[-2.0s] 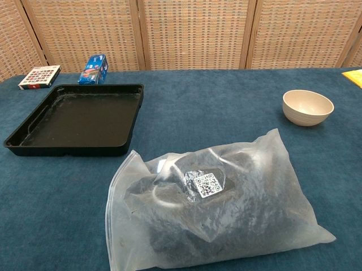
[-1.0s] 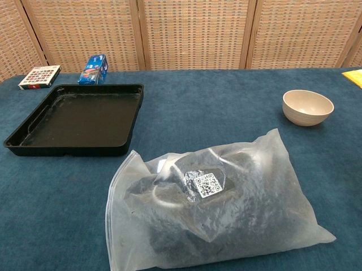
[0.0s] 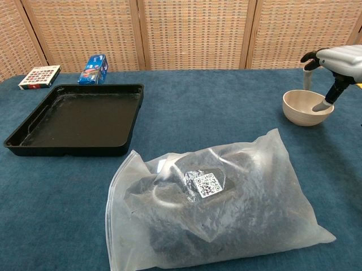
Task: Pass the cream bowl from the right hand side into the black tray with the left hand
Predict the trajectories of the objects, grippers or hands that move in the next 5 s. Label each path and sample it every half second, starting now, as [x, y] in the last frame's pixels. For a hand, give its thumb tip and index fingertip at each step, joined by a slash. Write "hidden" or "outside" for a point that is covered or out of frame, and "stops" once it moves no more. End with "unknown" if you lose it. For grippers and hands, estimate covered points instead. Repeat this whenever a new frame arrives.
cream bowl: [308, 108] [308, 108] [308, 108] [306, 106] [300, 98] [277, 98] [236, 99] [207, 102] [196, 107] stops
right robot hand: [314, 110]/[307, 90] [321, 121]/[314, 102] [317, 125]/[313, 107] [310, 120]/[310, 109] [302, 116]/[304, 107] [279, 115]/[281, 106] [245, 118]/[246, 109] [219, 121]/[220, 113] [210, 129]/[201, 111] [216, 125]/[193, 84] [225, 108]/[199, 58]

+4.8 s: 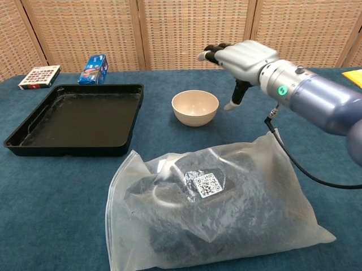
cream bowl: [195, 108] [195, 108] [195, 108] [195, 108] [195, 108] [195, 108] [195, 108] [194, 104] [179, 86] [128, 67] [84, 95]
left robot hand: outside outside outside [75, 90]/[93, 60] [111, 100]/[126, 77] [158, 116]/[170, 99] [171, 119]/[179, 107] [179, 118]/[183, 111] [164, 103]/[167, 97] [113, 85]/[114, 79] [69, 113]/[71, 105]

